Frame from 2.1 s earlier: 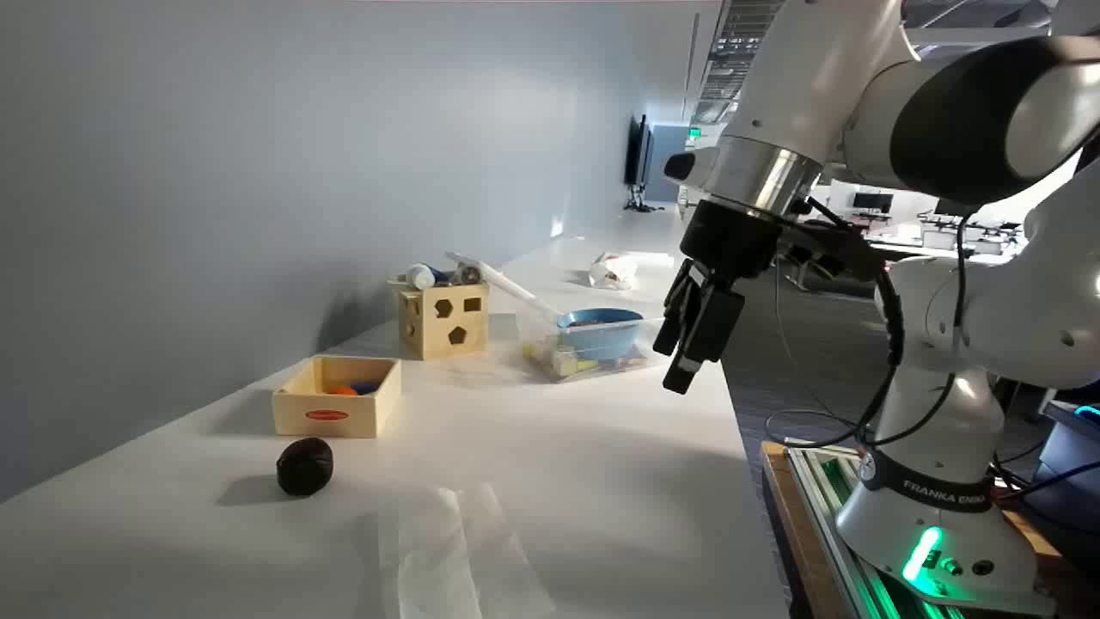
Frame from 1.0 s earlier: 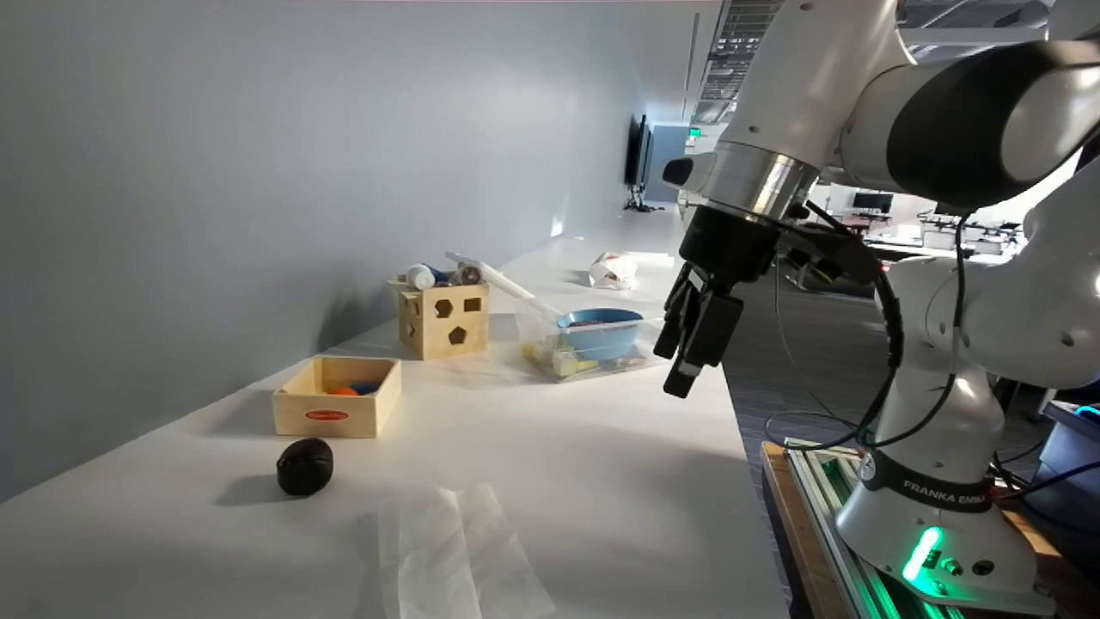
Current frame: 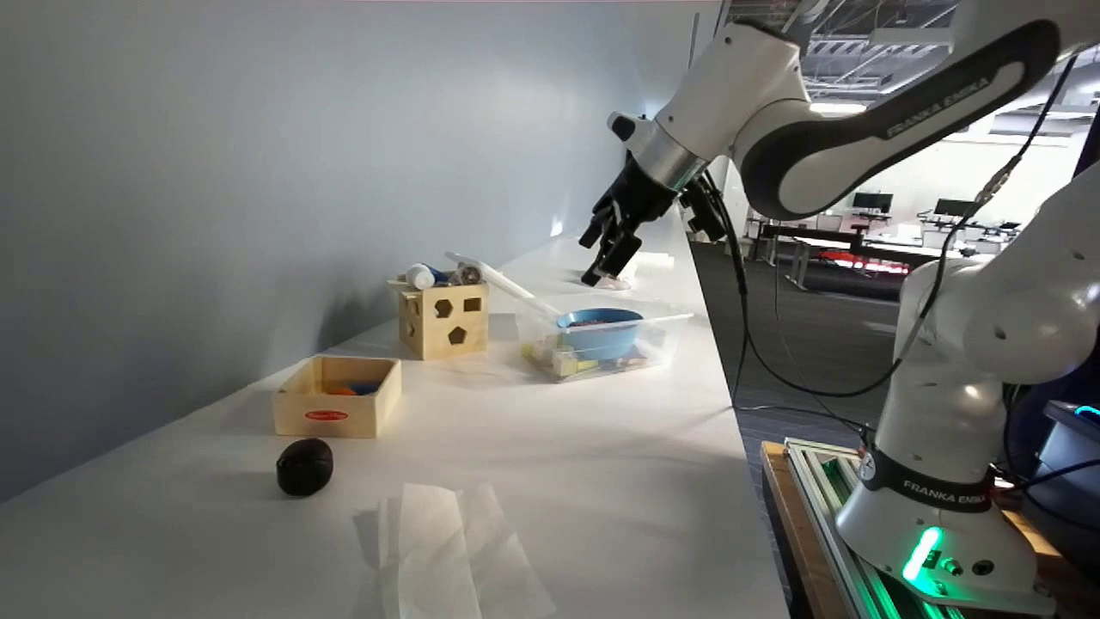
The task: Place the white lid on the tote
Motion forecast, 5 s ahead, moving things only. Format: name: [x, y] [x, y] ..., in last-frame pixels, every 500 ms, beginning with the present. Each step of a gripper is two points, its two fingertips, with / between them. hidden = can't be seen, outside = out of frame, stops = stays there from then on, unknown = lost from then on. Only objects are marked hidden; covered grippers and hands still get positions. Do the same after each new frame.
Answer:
white plastic lid: [505, 284] [505, 284] [505, 284] [505, 284] [505, 284] [505, 284] [507, 284] [509, 285] [512, 285] [537, 266] [566, 243]
gripper: [583, 247]/[586, 282] [531, 221]/[533, 258] [519, 217]/[517, 253] [533, 207]/[516, 240] [523, 241]/[506, 276] [505, 239]/[481, 272] [498, 238]/[471, 271] [487, 249]/[464, 279] [494, 251]/[485, 264] [502, 245]/[497, 252] [515, 190]/[512, 198]

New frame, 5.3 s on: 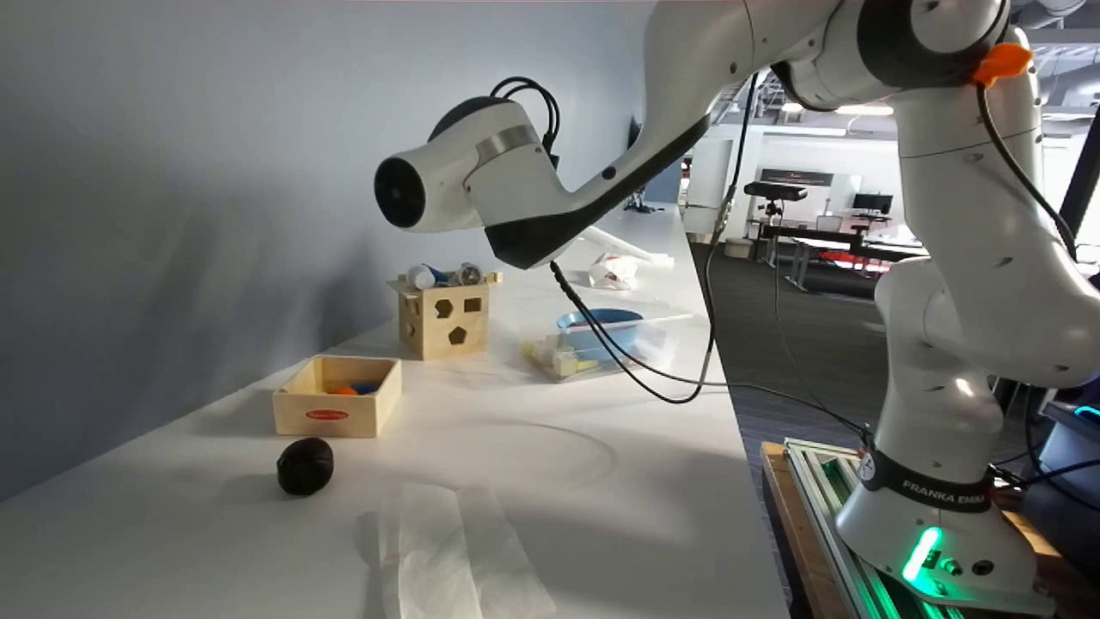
white plastic lid: [581, 230] [588, 246] [595, 261] [598, 270] [601, 279] [602, 287] [600, 292] [598, 296] stops
gripper: [522, 188]/[520, 197] [536, 216]/[537, 225] [541, 242]/[541, 251] [539, 247]/[539, 256] [546, 255]/[545, 264] [553, 268]/[552, 276] [553, 278]/[552, 287] [554, 285]/[553, 294] [555, 293]/[554, 301] [556, 299]/[555, 307] [553, 292]/[551, 313]

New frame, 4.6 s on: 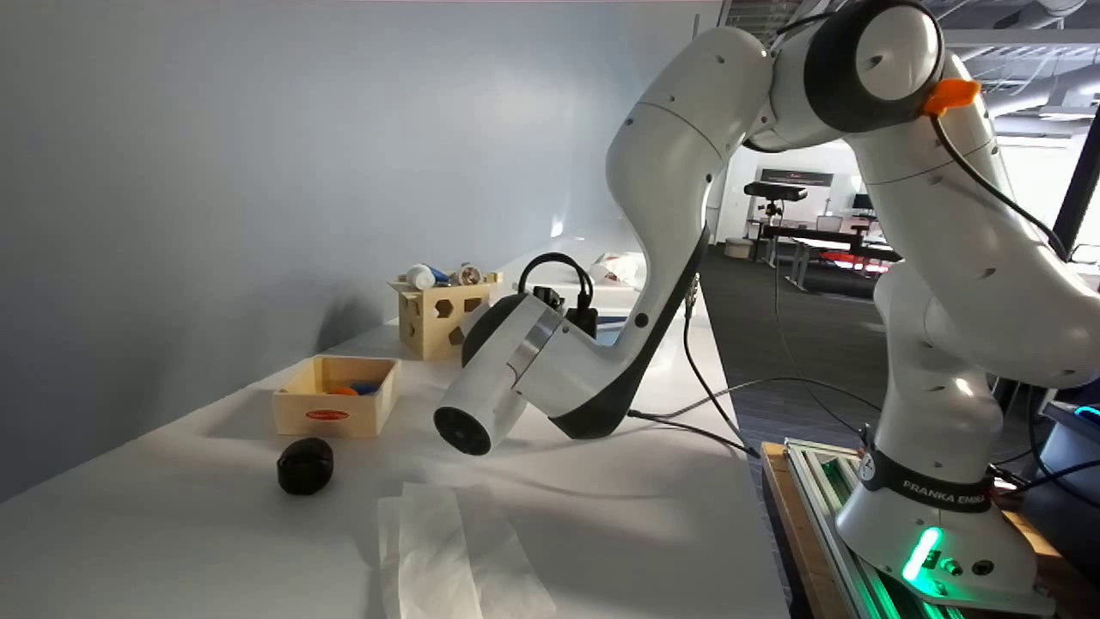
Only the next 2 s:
gripper: [556, 300]/[555, 308] [551, 290]/[549, 316] [524, 284]/[519, 332] [493, 286]/[480, 340] [524, 223]/[496, 268]

